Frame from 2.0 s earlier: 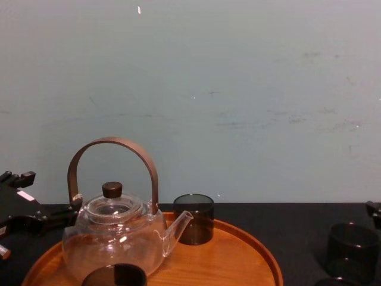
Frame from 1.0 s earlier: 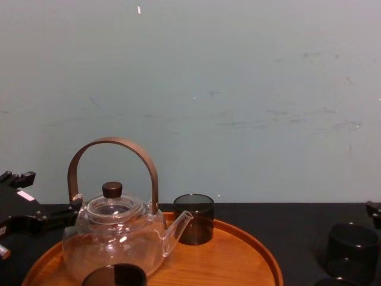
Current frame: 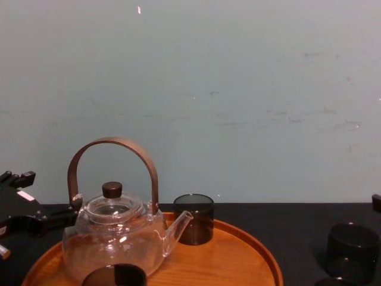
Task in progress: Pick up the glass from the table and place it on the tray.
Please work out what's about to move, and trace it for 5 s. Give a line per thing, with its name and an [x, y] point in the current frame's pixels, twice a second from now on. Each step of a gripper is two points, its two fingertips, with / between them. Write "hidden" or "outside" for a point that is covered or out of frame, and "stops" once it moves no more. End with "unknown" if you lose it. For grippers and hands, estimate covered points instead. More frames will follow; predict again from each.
right gripper: [380, 184]/[374, 202] [380, 217]/[365, 238] [359, 280]/[333, 285] outside outside outside outside outside outside outside outside

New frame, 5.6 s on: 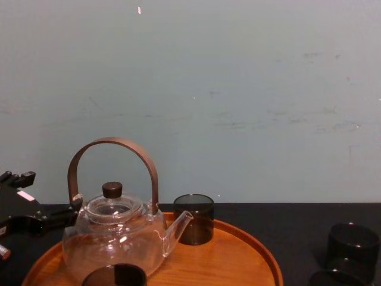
smoky glass cup: [338, 281] [338, 281] [339, 281] [339, 281] [339, 281] [337, 280] [335, 278] [305, 275] [267, 272] [236, 270] [216, 270]
right gripper: outside outside outside outside outside outside [338, 281]/[324, 285] [308, 272]/[292, 285] [272, 265]/[254, 285] [242, 259]/[224, 285] [222, 259]/[205, 285]

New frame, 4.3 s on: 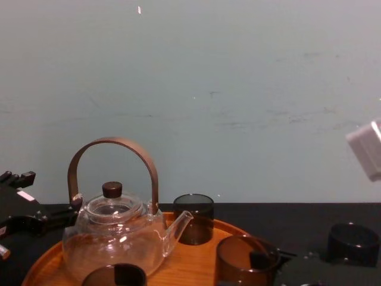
smoky glass cup: [246, 270] [220, 269] [209, 272] [199, 275] [196, 278] [195, 279] stops
right gripper: [252, 260]/[234, 285] [227, 258]/[210, 285] [215, 261]/[199, 285] [205, 268]/[189, 285] [202, 274]/[186, 285] [203, 273]/[185, 285] [209, 277]/[191, 285] [218, 284]/[201, 285] [258, 284]/[241, 285] [319, 276]/[296, 285] [369, 262]/[334, 282]

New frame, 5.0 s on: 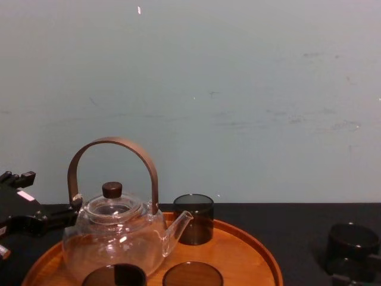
smoky glass cup: [352, 253] [352, 253] [352, 253] [352, 253] [352, 249] [351, 246] stops
right gripper: [369, 262]/[334, 282] [380, 250]/[367, 273] [380, 248]/[369, 270] [380, 238]/[358, 261] [379, 234]/[345, 257] [369, 229]/[336, 251] [366, 228]/[333, 250] [363, 227]/[331, 249] [361, 227]/[331, 248] stops

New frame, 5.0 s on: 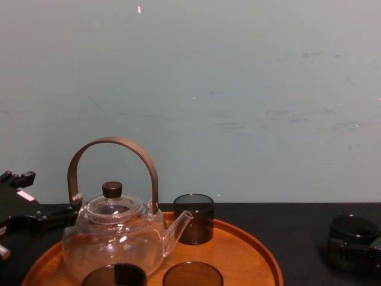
smoky glass cup: [352, 244] [350, 241] [332, 227] [285, 220] [238, 227] [217, 236] [217, 240] [216, 244] [215, 245] stops
right gripper: [358, 229]/[331, 246] [355, 227]/[328, 244] [338, 215]/[310, 231] [290, 209]/[264, 226] [243, 216]/[218, 234] [223, 223]/[198, 243] [222, 227]/[197, 248] [221, 232]/[196, 252] [225, 236]/[196, 257] [230, 223]/[199, 245] [238, 218]/[207, 243]

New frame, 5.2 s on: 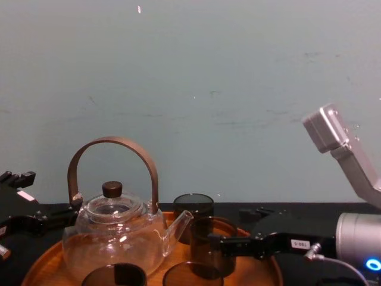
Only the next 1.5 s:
right gripper: [242, 216]/[211, 241] [274, 205]/[241, 230] [311, 200]/[276, 223] [354, 203]/[316, 223]

